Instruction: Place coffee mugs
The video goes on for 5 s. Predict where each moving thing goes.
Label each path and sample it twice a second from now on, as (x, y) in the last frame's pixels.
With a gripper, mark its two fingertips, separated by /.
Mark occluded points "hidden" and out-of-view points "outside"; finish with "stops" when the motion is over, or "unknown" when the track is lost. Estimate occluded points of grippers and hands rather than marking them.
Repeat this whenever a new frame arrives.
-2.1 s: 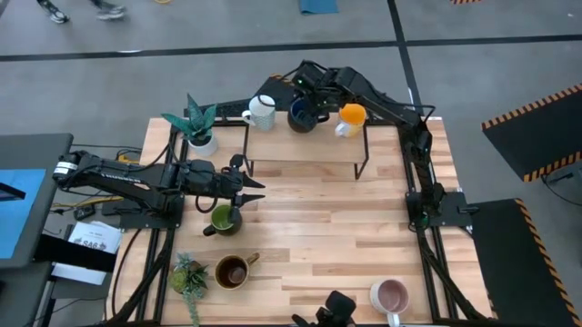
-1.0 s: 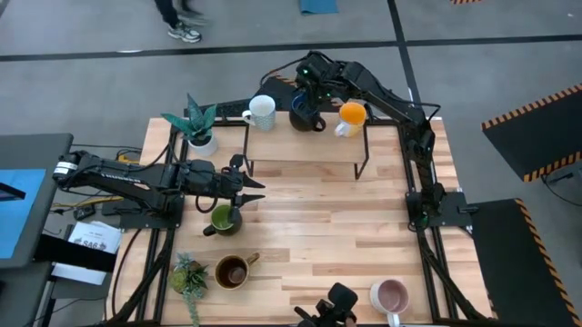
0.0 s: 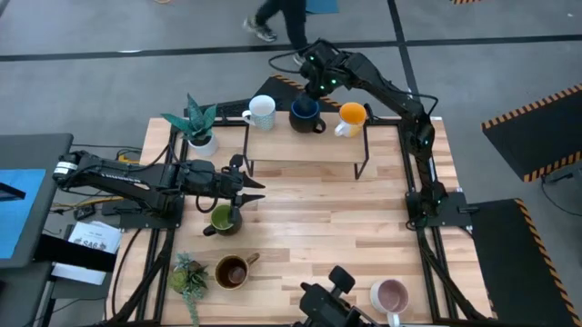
robot's left gripper: (265, 188)/(265, 195) (265, 188)/(265, 196) (265, 189)/(264, 196) (264, 186)/(265, 193) (265, 183)/(266, 190) (265, 184)/(266, 191) (247, 209)/(247, 219) (233, 213)/(235, 226) (231, 219)/(233, 231) (234, 216)/(234, 217) (266, 168)/(266, 168)
robot's right gripper: (306, 95)/(306, 95) (309, 95)/(309, 95) (329, 95)/(329, 95) (335, 161)/(335, 161) (341, 194)/(341, 192) (331, 195)/(331, 193) stops

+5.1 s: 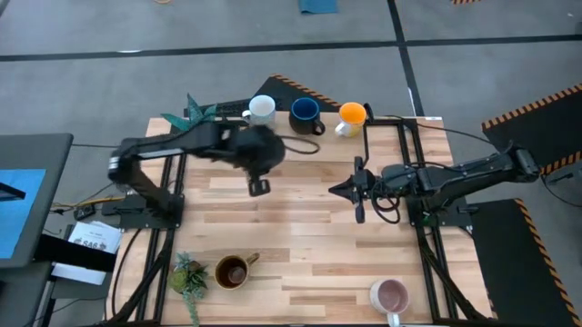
robot's left gripper: (272, 165)/(272, 165) (274, 158)/(274, 158) (271, 156)/(271, 156) (270, 158)/(270, 158) (268, 156)/(268, 156) (268, 159)/(268, 159) (270, 156)/(270, 156) (270, 154)/(270, 157) (272, 148)/(273, 155) (274, 137)/(275, 144) (289, 153)/(289, 159)

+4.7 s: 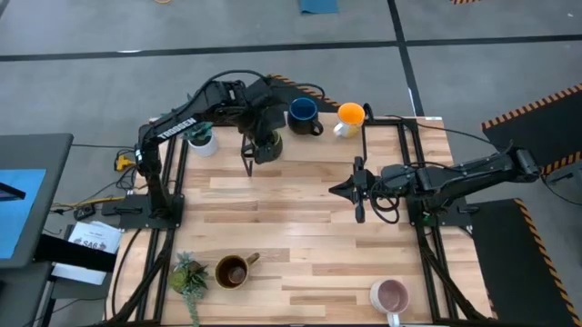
robot's left gripper: (274, 139)/(275, 146) (285, 165)/(285, 170) (265, 178)/(265, 183) (258, 175)/(258, 181) (258, 175)/(258, 180) (258, 175)/(258, 180) (258, 175)/(258, 180) stops
robot's right gripper: (329, 191)/(329, 190) (329, 195)/(329, 194) (328, 191)/(328, 189) (327, 184)/(327, 182) (327, 184)/(327, 182) (327, 184)/(327, 183) (338, 203)/(338, 198) (379, 266)/(379, 260) (384, 274)/(385, 267) (389, 281)/(389, 274) (388, 286)/(388, 279)

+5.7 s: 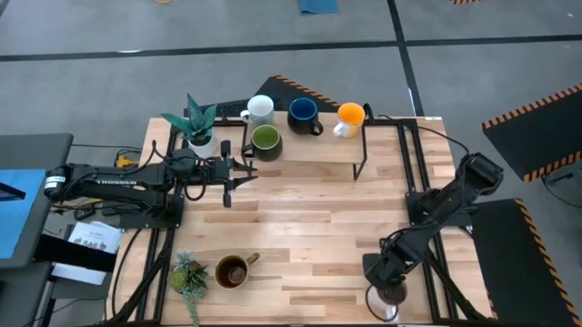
white mug with pink interior: (387, 295) (359, 249) (308, 171) (308, 153) (309, 149) stops
robot's right gripper: (387, 282)/(387, 276) (350, 235)/(350, 234) (314, 159)/(315, 158) (316, 145)/(318, 144) (318, 141)/(319, 139) (317, 137)/(319, 136) (317, 138)/(319, 136) (317, 138)/(319, 136) (317, 138)/(319, 136) (315, 139)/(320, 134) (310, 138)/(317, 132)

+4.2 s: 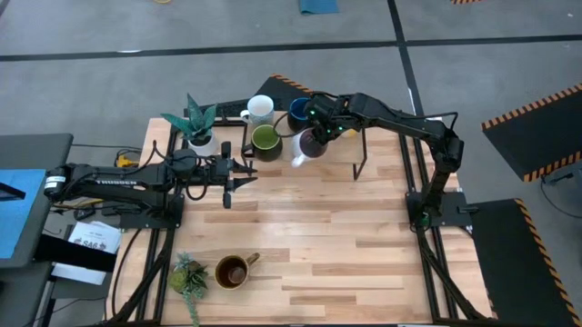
robot's left gripper: (257, 171)/(258, 177) (257, 171)/(258, 177) (257, 172)/(258, 177) (257, 172)/(258, 177) (257, 173)/(257, 179) (259, 195)/(258, 200) (248, 238)/(246, 242) (241, 252)/(239, 257) stops
robot's right gripper: (316, 138)/(319, 136) (313, 139)/(320, 133) (314, 140)/(321, 134) (322, 136)/(329, 129) (339, 169)/(342, 162) (349, 190)/(349, 189) (345, 194)/(345, 193) stops

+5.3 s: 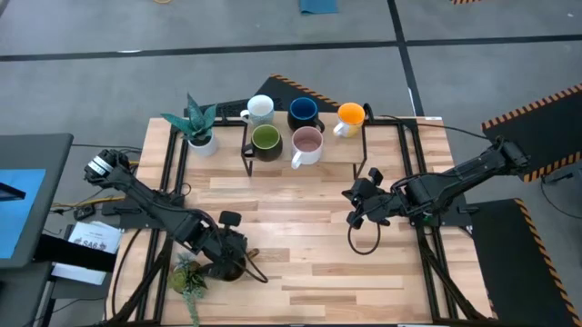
olive-brown mug: (232, 265) (232, 265) (232, 265) (233, 264) (243, 253) (265, 225) (296, 224) (299, 223) (302, 221) (297, 231) (298, 237)
robot's left gripper: (239, 246)/(237, 252) (238, 248)/(236, 256) (237, 244)/(236, 252) (234, 251)/(233, 259) (237, 249)/(237, 251) (269, 209)/(268, 210) (297, 209)/(297, 210) (316, 212)/(315, 213) (308, 208)/(308, 209) (304, 218)/(303, 219) (306, 221)/(306, 222)
robot's right gripper: (342, 193)/(342, 192) (342, 193)/(342, 192) (342, 193)/(342, 192) (342, 193)/(342, 192) (341, 193)/(342, 192) (341, 193)/(342, 192) (345, 201)/(345, 199) (349, 211)/(350, 210) (343, 216)/(344, 212) (329, 229)/(329, 213) (323, 233)/(323, 217)

